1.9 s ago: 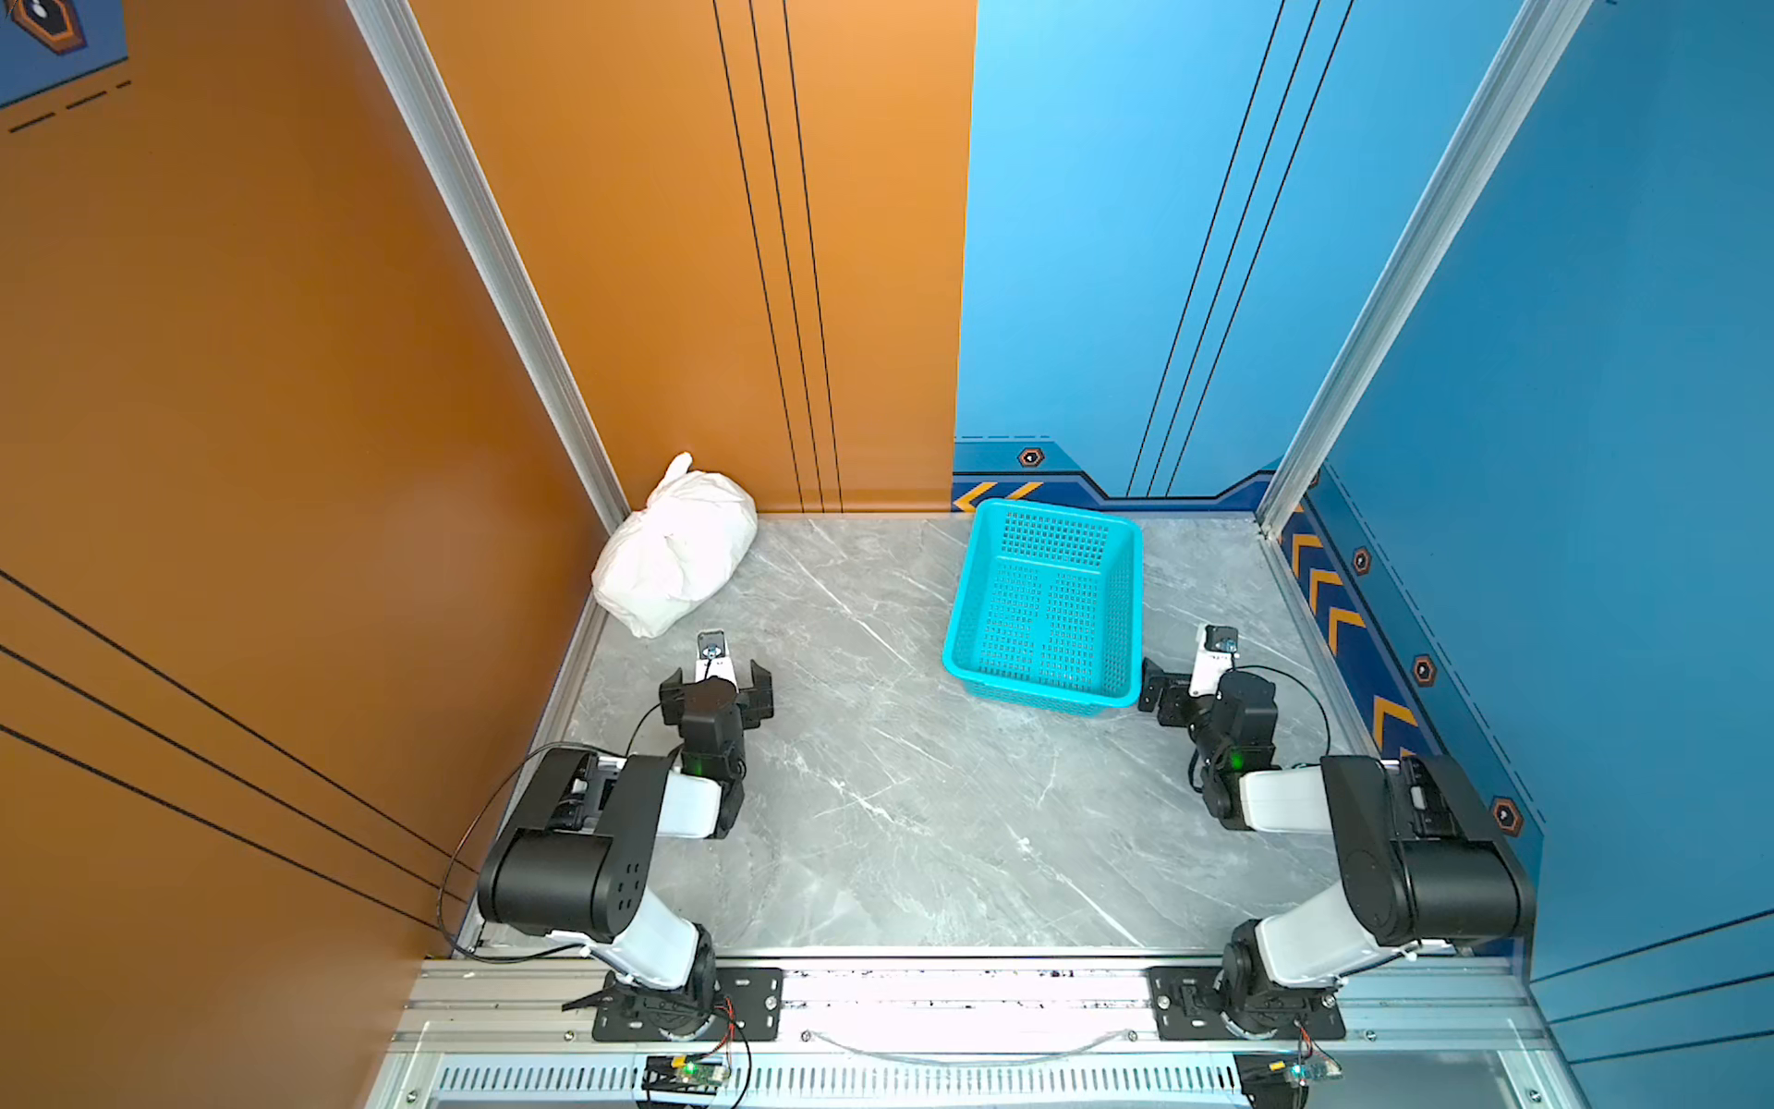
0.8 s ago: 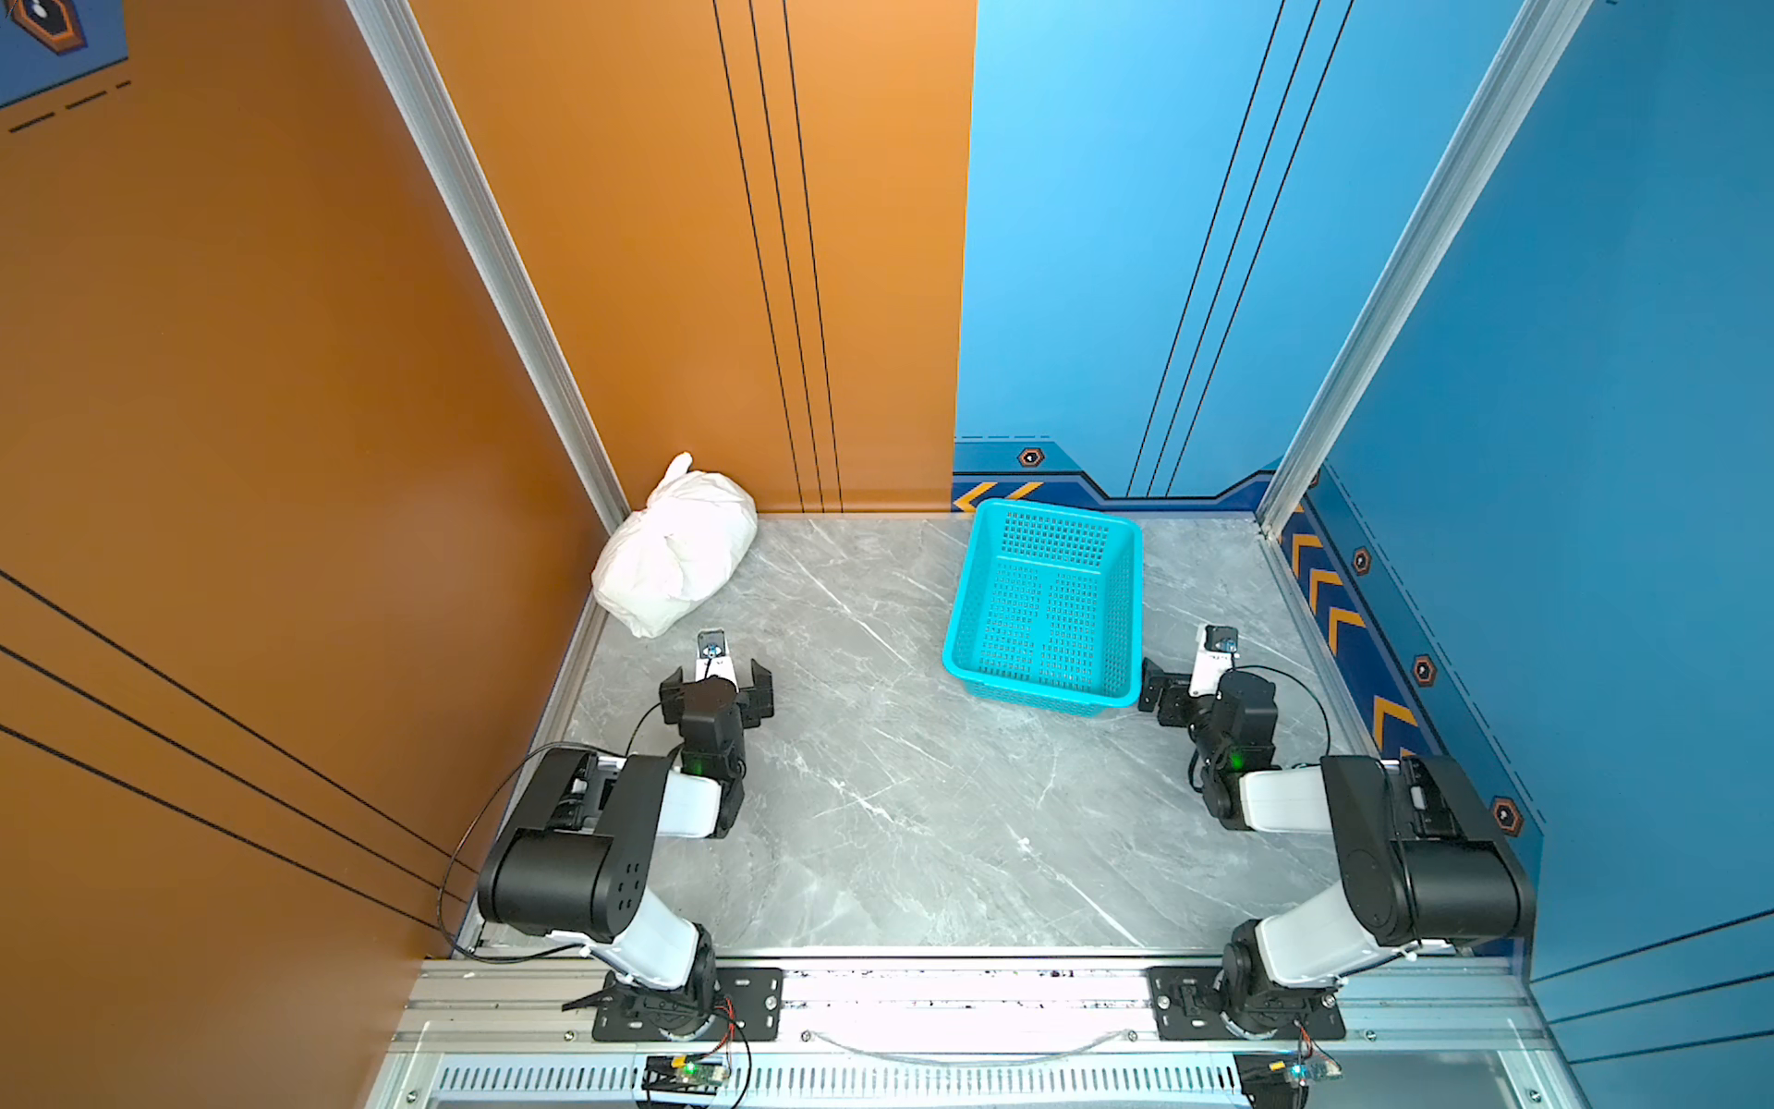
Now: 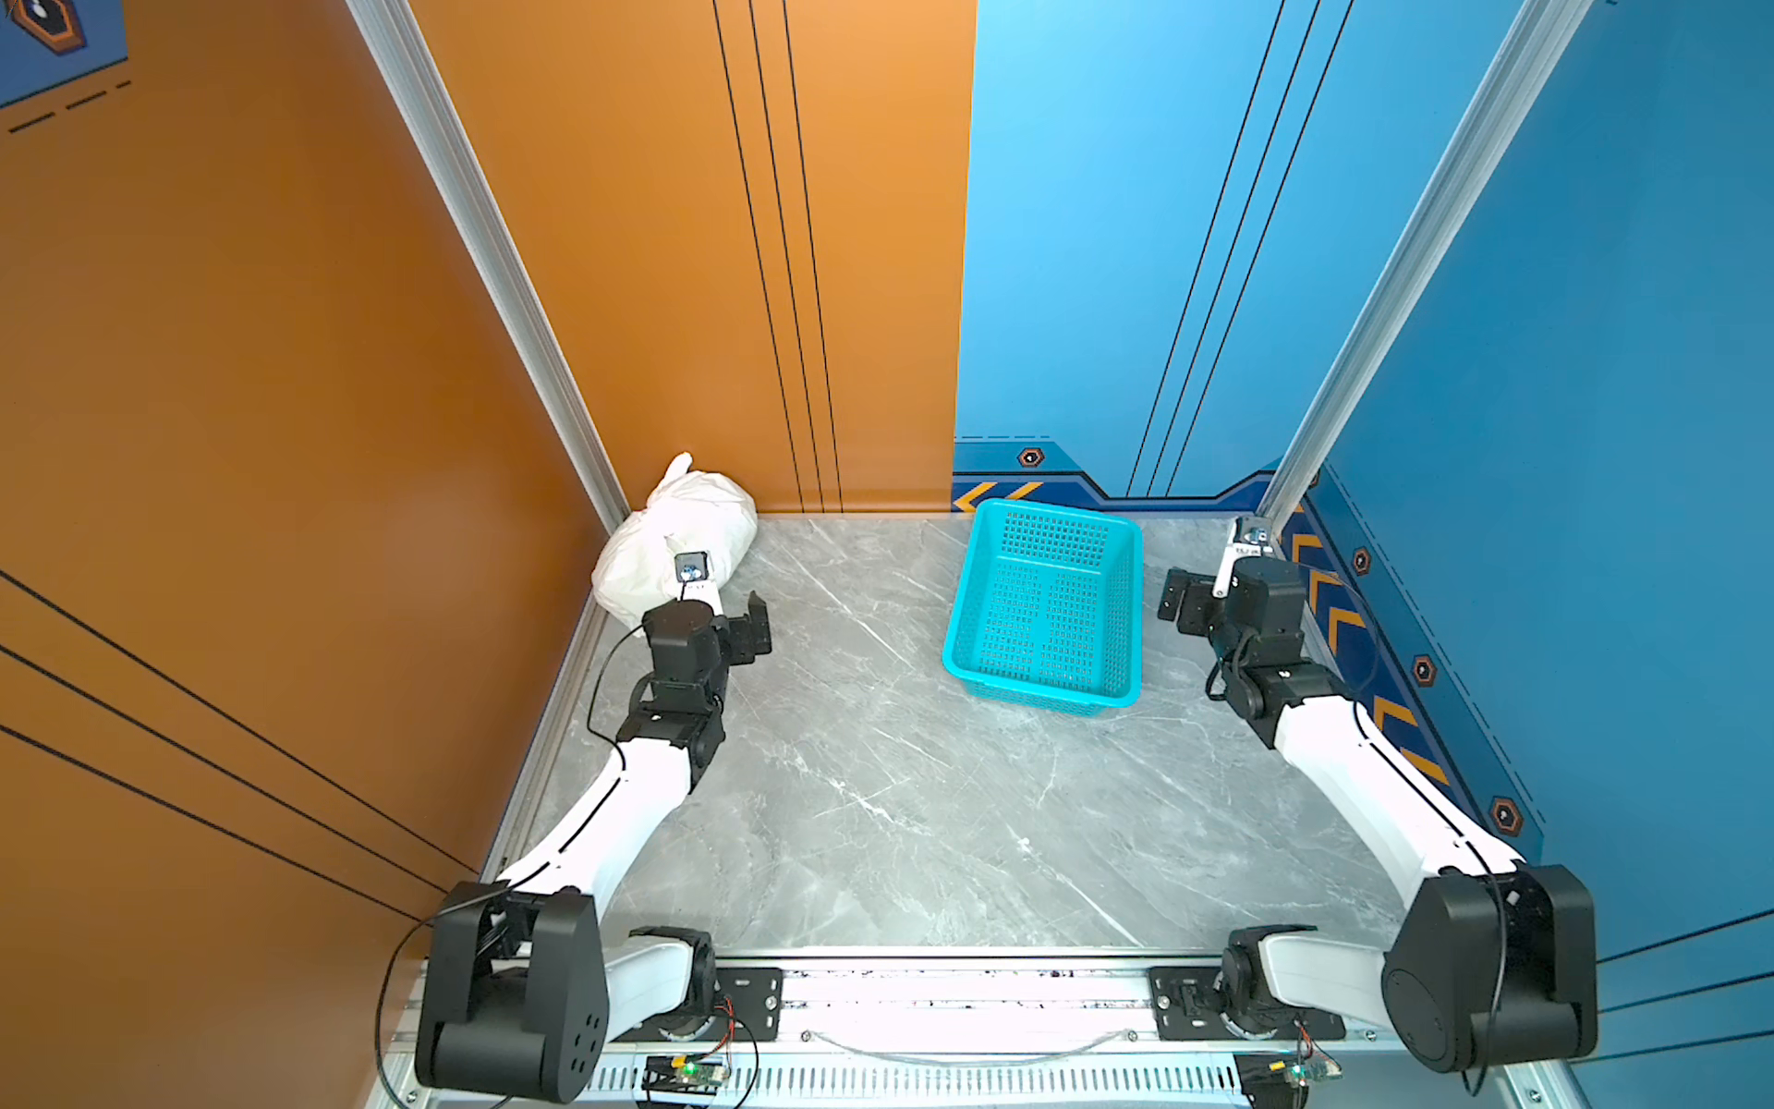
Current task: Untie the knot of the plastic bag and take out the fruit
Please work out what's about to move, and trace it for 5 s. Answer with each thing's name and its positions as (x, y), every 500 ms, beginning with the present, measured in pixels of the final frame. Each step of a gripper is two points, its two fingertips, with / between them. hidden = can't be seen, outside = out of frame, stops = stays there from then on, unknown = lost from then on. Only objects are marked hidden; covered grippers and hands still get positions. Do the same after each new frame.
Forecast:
teal plastic basket: (1045, 604) (1045, 604) (1047, 604) (1075, 600) (1134, 590) (1176, 583) (1203, 581) (1222, 579) stops
white plastic bag of fruit: (674, 549) (674, 549) (674, 549) (674, 549) (674, 549) (674, 549) (674, 549) (674, 549) (675, 549) (680, 549) (709, 561)
robot's left gripper: (685, 602)/(756, 596) (751, 638)/(814, 628) (757, 643)/(819, 630) (757, 645)/(820, 633) (763, 651)/(824, 637) (768, 656)/(828, 642) (719, 580)/(785, 558) (640, 541)/(690, 521) (642, 540)/(681, 524) (661, 558)/(661, 558) (714, 567)/(714, 567)
robot's right gripper: (1172, 572)/(1249, 582) (1010, 604)/(1077, 595) (945, 585)/(1008, 576) (970, 602)/(997, 598) (1036, 596)/(1044, 595) (1126, 585)/(1134, 584) (1075, 592)/(1136, 574) (1061, 557)/(1132, 541) (1044, 599)/(1113, 584) stops

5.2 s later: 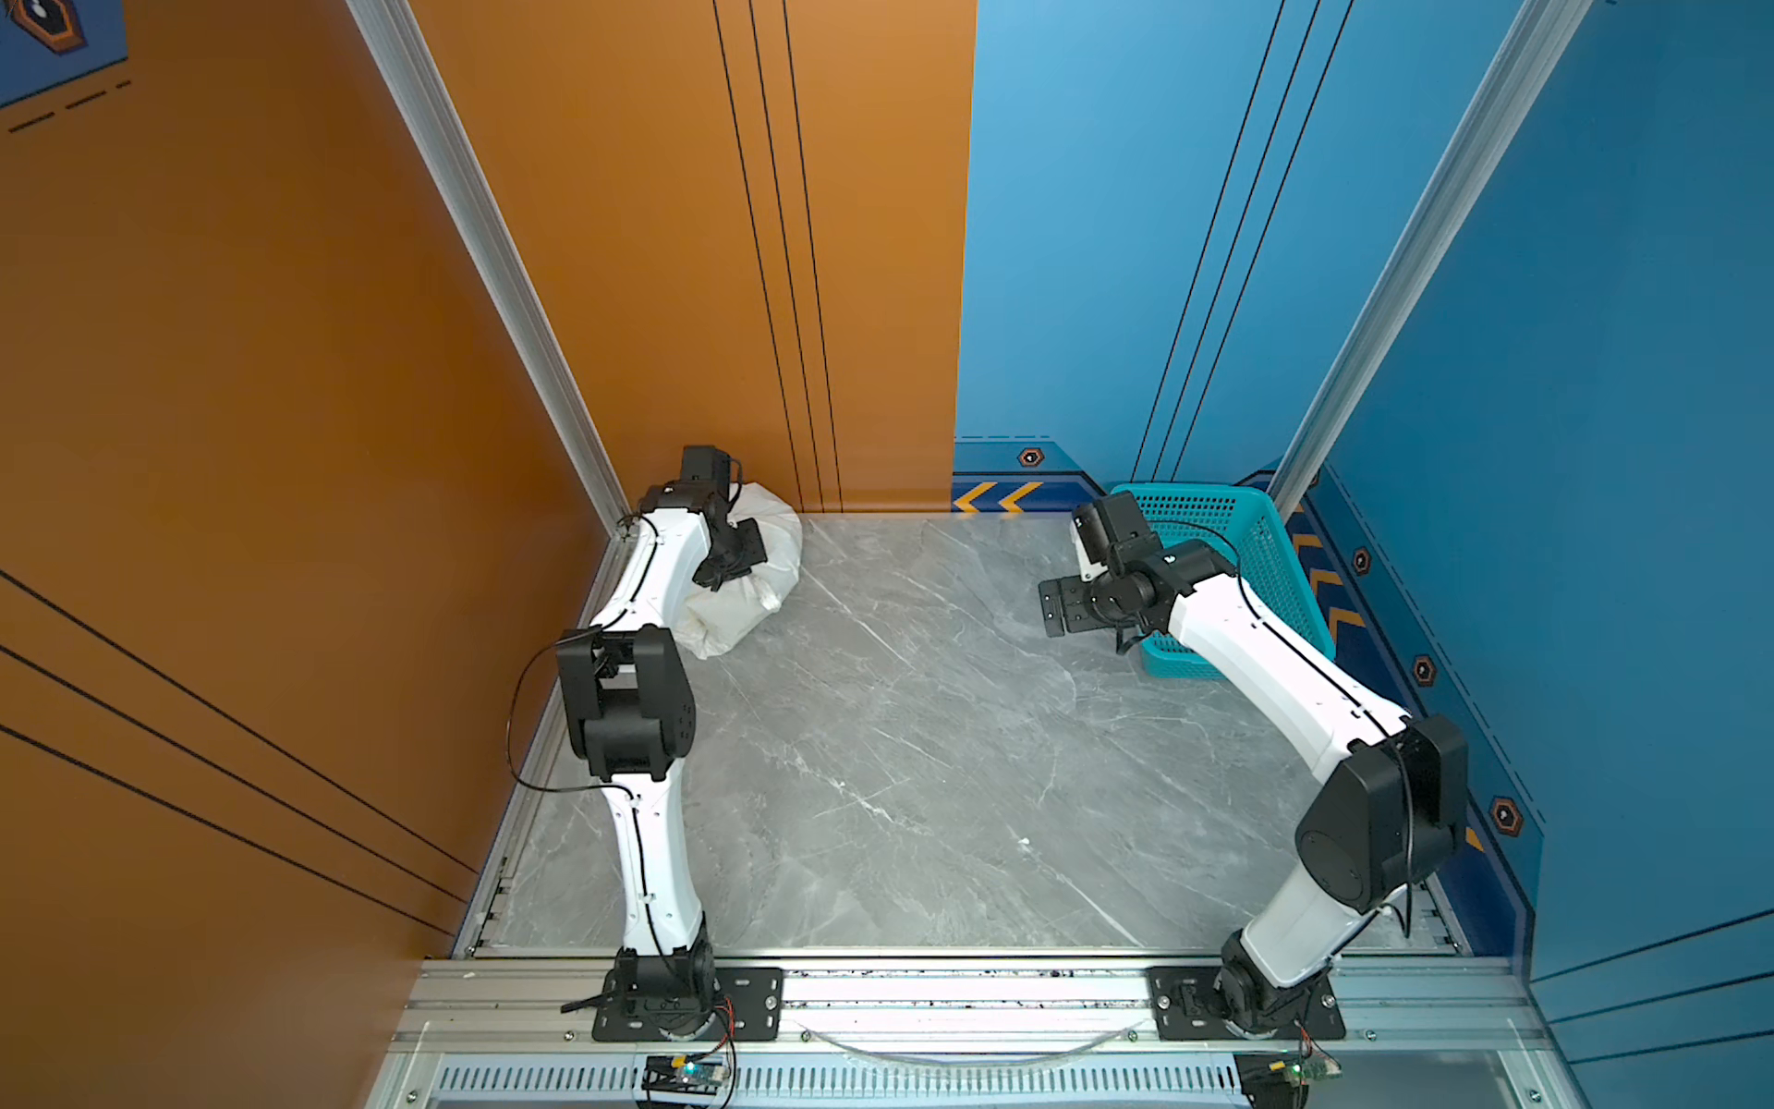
white plastic bag of fruit: (726, 568) (824, 631) (940, 704) (978, 729) (973, 729) (972, 728) (974, 725) (982, 723) (990, 721) stops
robot's left gripper: (747, 568)/(747, 568) (862, 644)/(862, 644) (975, 752)/(975, 753) (951, 713)/(994, 724) (911, 708)/(957, 723) (938, 715)/(953, 721) (945, 721)/(945, 721) (946, 717)/(946, 717) (908, 692)/(909, 693) (967, 711)/(1008, 738) (981, 707)/(1001, 721)
robot's right gripper: (1049, 612)/(1119, 601) (1044, 628)/(1115, 616) (1056, 646)/(1127, 636) (1042, 676)/(1111, 666) (1027, 687)/(1095, 676) (1008, 693)/(1073, 682) (981, 697)/(1034, 686) (991, 688)/(993, 688) (1046, 683)/(1048, 683) stops

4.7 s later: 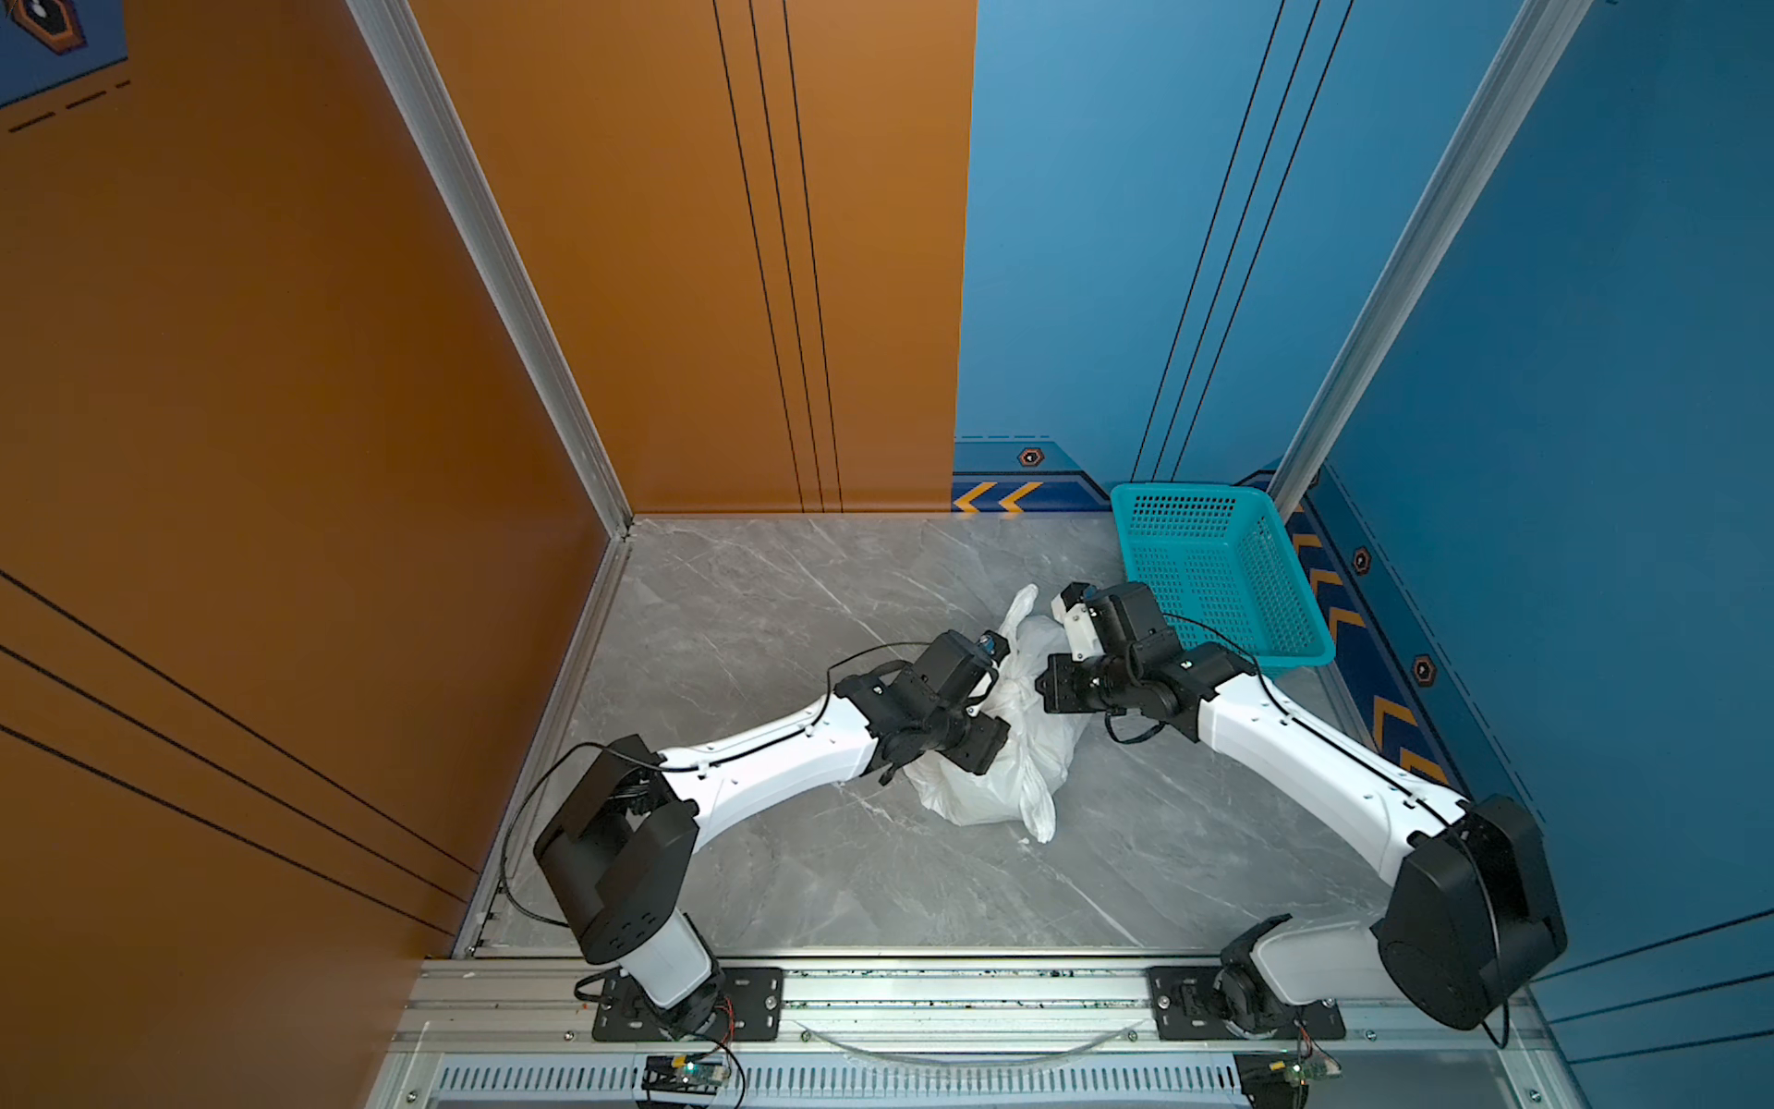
robot's left gripper: (966, 716)/(1005, 742) (989, 717)/(989, 717) (920, 690)/(920, 690) (869, 716)/(869, 716) (865, 707)/(865, 707) (857, 704)/(857, 704) (832, 695)/(857, 700) (906, 660)/(962, 710) (939, 686)/(962, 715) (894, 662)/(896, 664) (894, 685)/(894, 685)
robot's right gripper: (1036, 686)/(1038, 686) (1033, 686)/(1035, 686) (1064, 690)/(1066, 690) (1077, 734)/(1095, 735) (1020, 709)/(1061, 688) (1041, 688)/(1043, 687) (1092, 682)/(1094, 682) (1069, 691)/(1071, 691) (1065, 687)/(1067, 686) (1066, 691)/(1068, 690) (1078, 721)/(1080, 721)

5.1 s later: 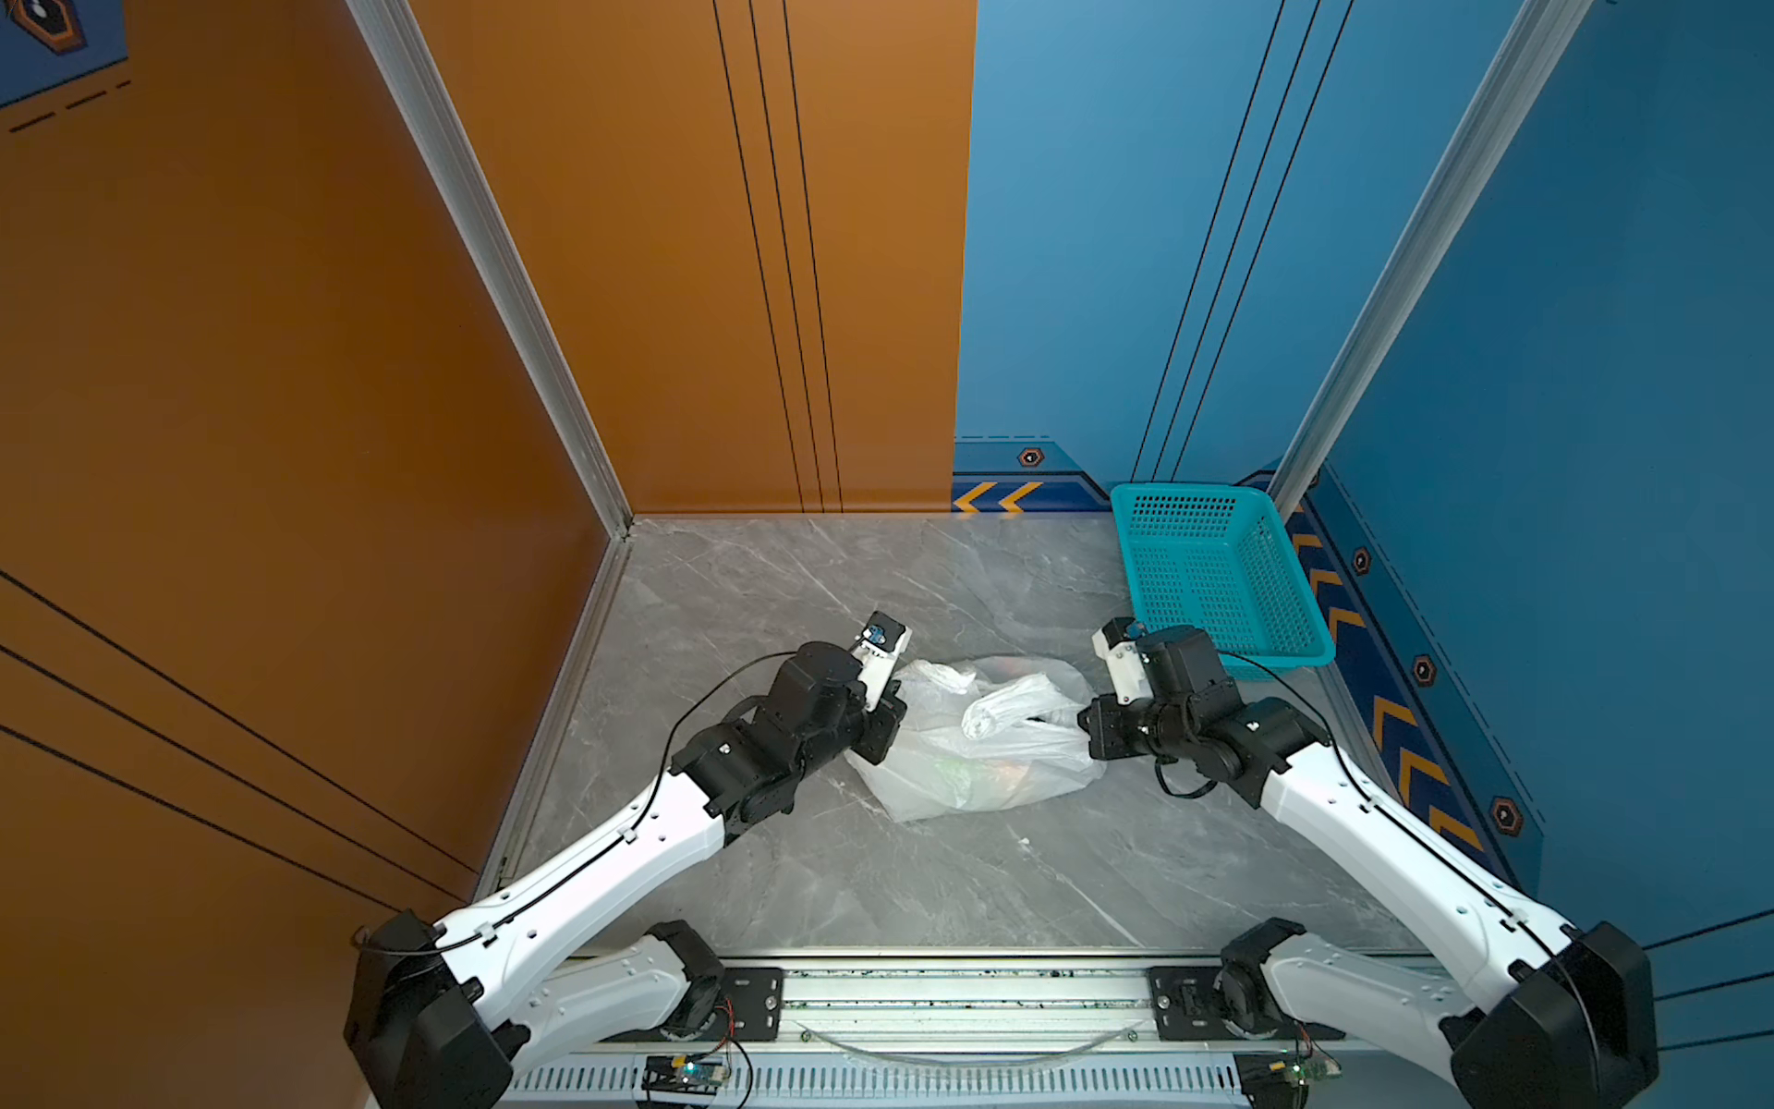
robot's left gripper: (899, 687)/(899, 687) (881, 699)/(881, 699) (892, 672)/(950, 723) (896, 653)/(965, 678) (936, 661)/(981, 661) (948, 674)/(948, 674) (939, 742)/(939, 742) (937, 743)/(937, 743) (925, 743)/(925, 743) (901, 734)/(925, 746) (826, 693)/(895, 711)
robot's right gripper: (1080, 720)/(1082, 720) (1112, 709)/(1114, 709) (1096, 712)/(1098, 713) (1090, 712)/(1092, 713) (1088, 711)/(1090, 712) (1091, 718)/(1093, 719) (1094, 666)/(1146, 667) (961, 723)/(1008, 677) (998, 693)/(1002, 689) (1025, 640)/(1026, 639) (1024, 635)/(1025, 634)

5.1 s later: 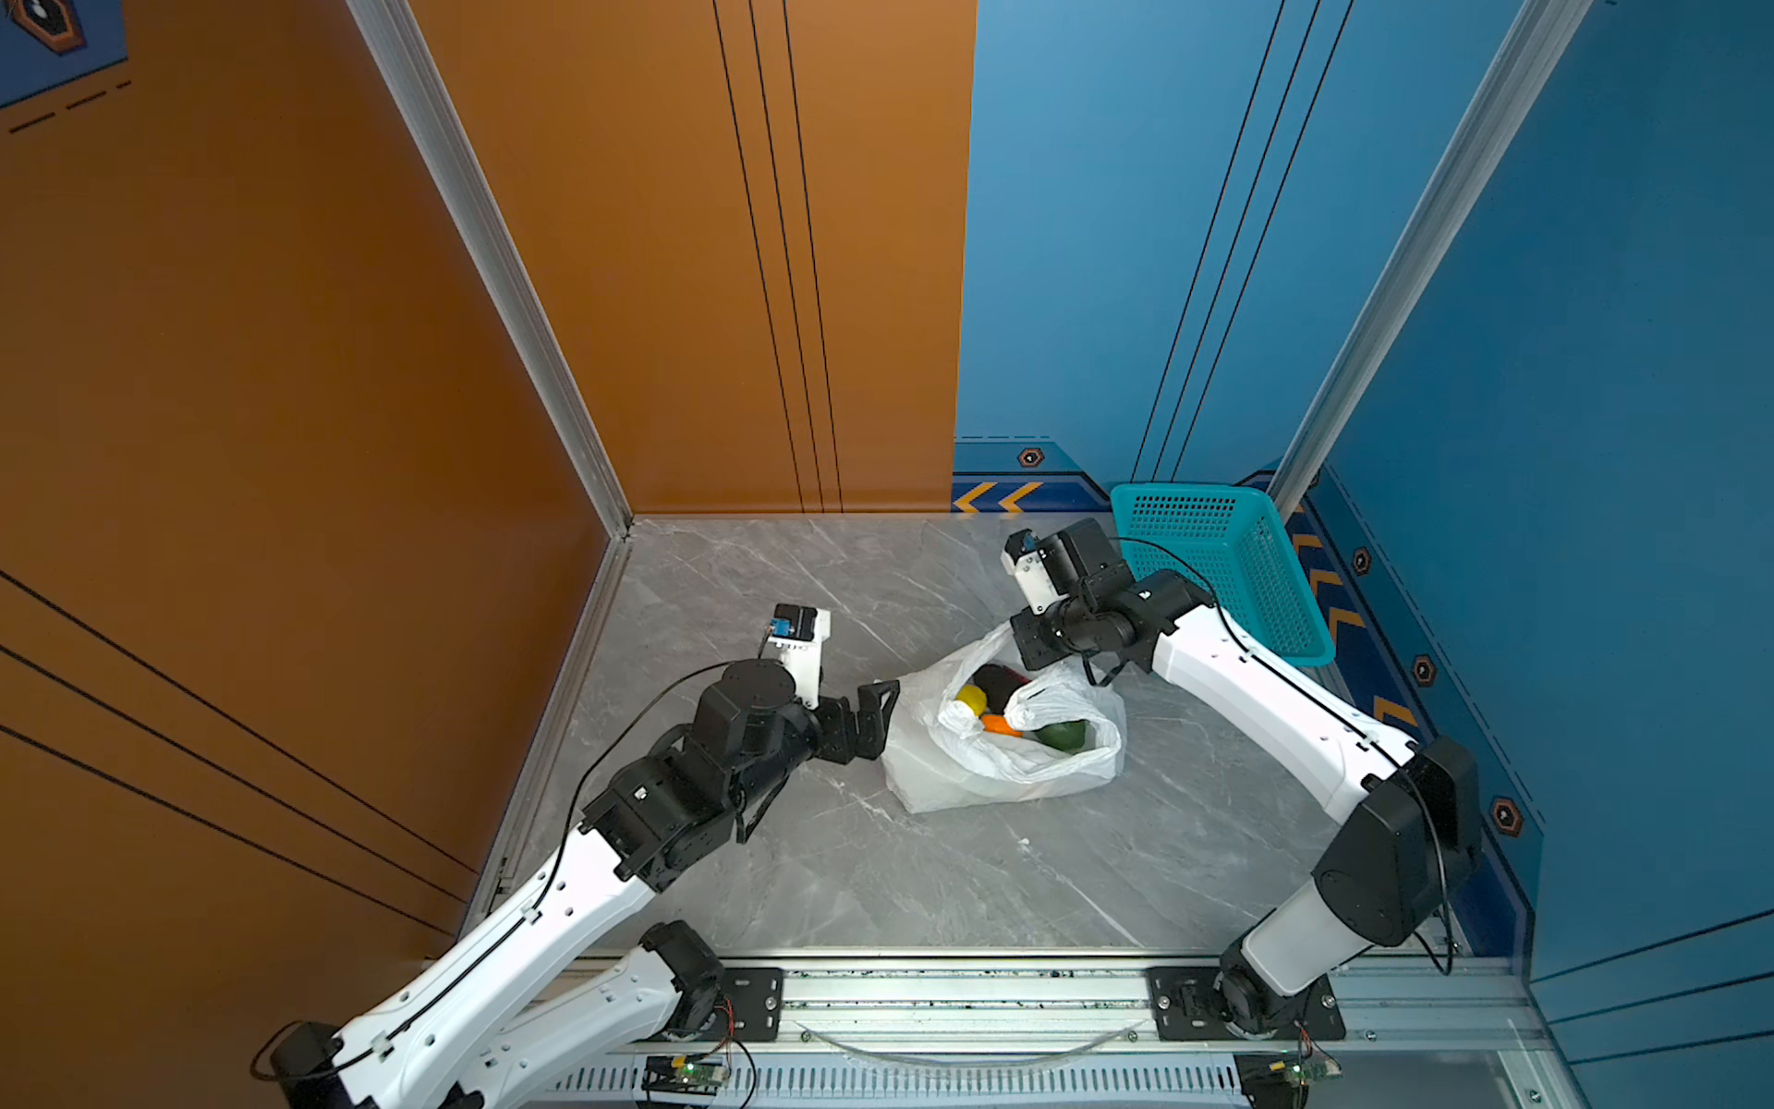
robot's left gripper: (829, 674)/(898, 687) (924, 667)/(989, 685) (902, 702)/(954, 719) (863, 699)/(866, 700) (889, 696)/(889, 696) (894, 698)/(894, 698) (892, 725)/(892, 725) (894, 727)/(894, 727) (895, 718)/(895, 718) (894, 723)/(894, 723) (878, 736)/(878, 736)
robot's right gripper: (1021, 634)/(1023, 633) (1016, 635)/(1018, 634) (1017, 628)/(1019, 627) (1013, 625)/(1014, 624) (992, 618)/(1049, 596) (1005, 677)/(1063, 657) (1101, 647)/(1103, 647) (1081, 628)/(1137, 614) (988, 726)/(1040, 707) (939, 719)/(989, 707) (1057, 695)/(1130, 687)

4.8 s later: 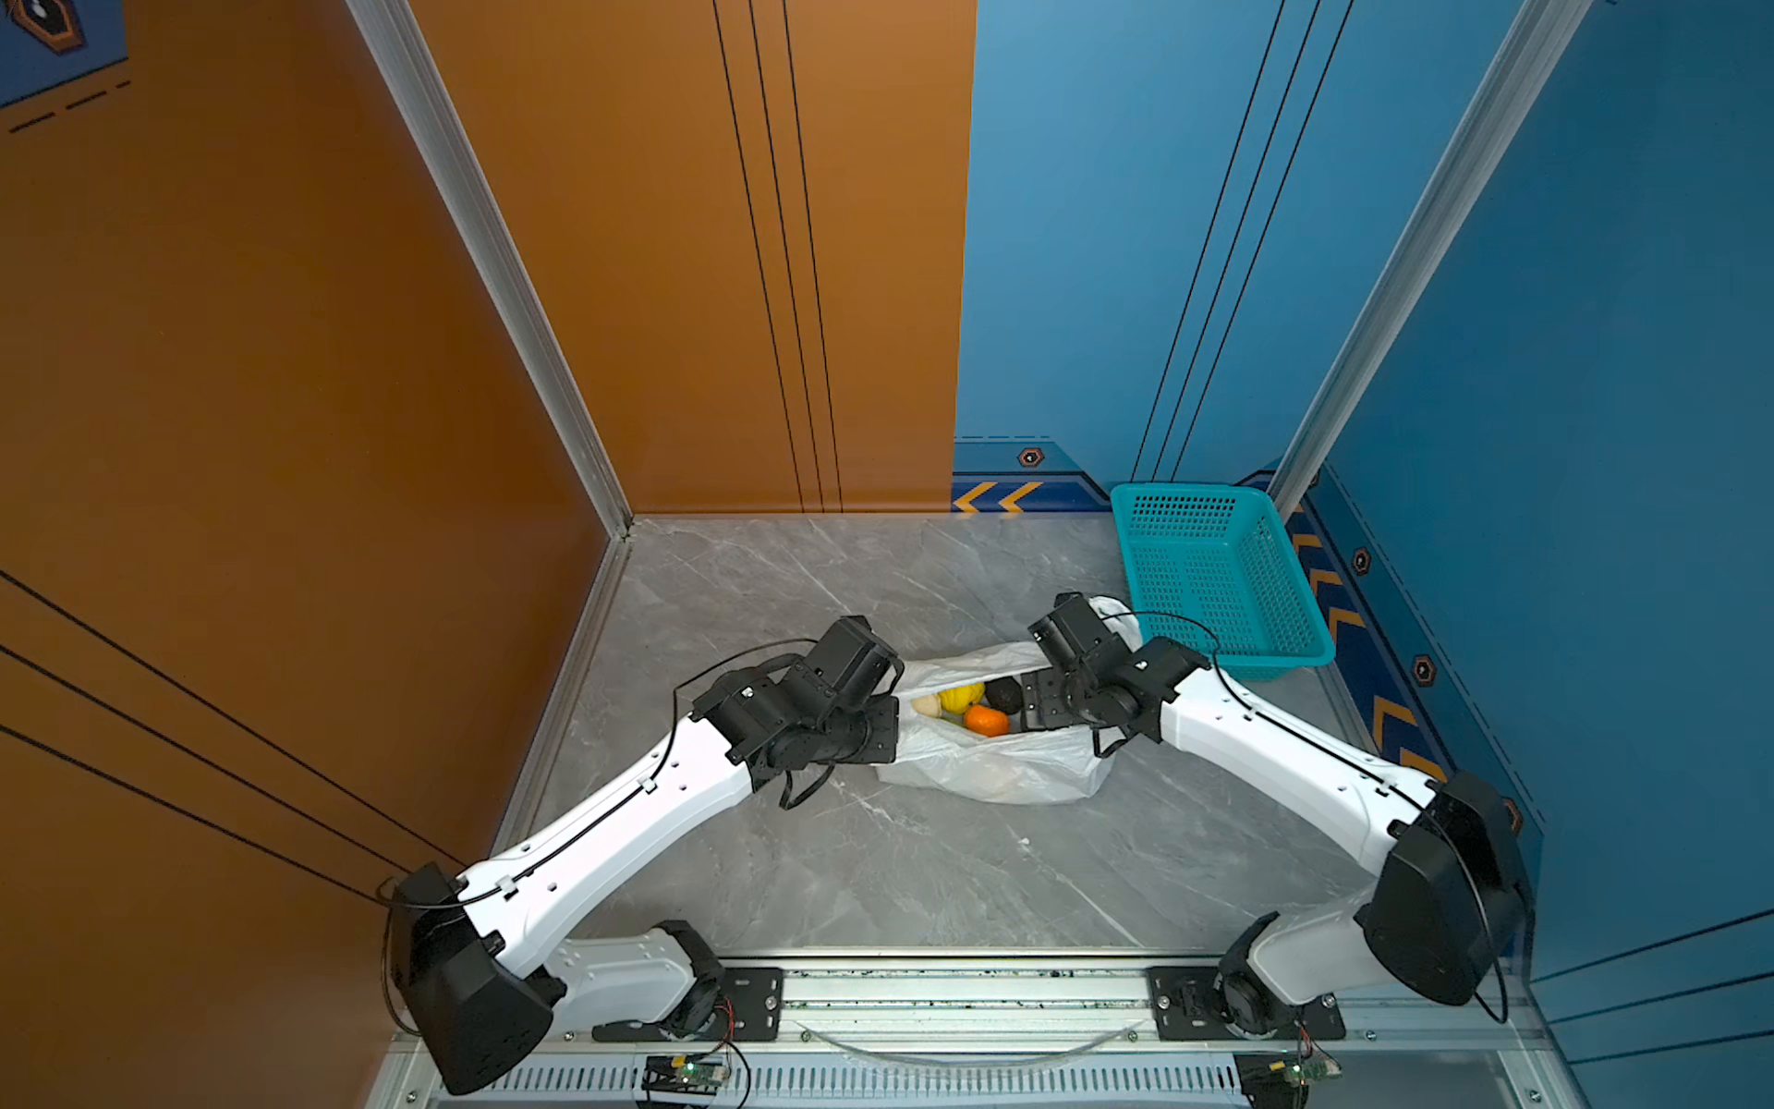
robot's left gripper: (880, 732)/(880, 732) (882, 736)/(882, 736) (896, 742)/(896, 742) (886, 768)/(886, 768) (836, 712)/(914, 723) (863, 696)/(901, 706) (879, 683)/(879, 683) (877, 693)/(877, 693) (905, 721)/(905, 721) (914, 742)/(914, 742) (918, 725)/(918, 725)
robot's right gripper: (1033, 698)/(1098, 690) (1006, 749)/(1076, 722) (941, 735)/(1007, 713) (958, 624)/(1026, 621) (922, 652)/(990, 640) (928, 653)/(997, 642) (957, 699)/(1026, 681) (1004, 801)/(1075, 780) (980, 722)/(1051, 719) (1025, 617)/(1093, 634) (970, 696)/(1041, 693)

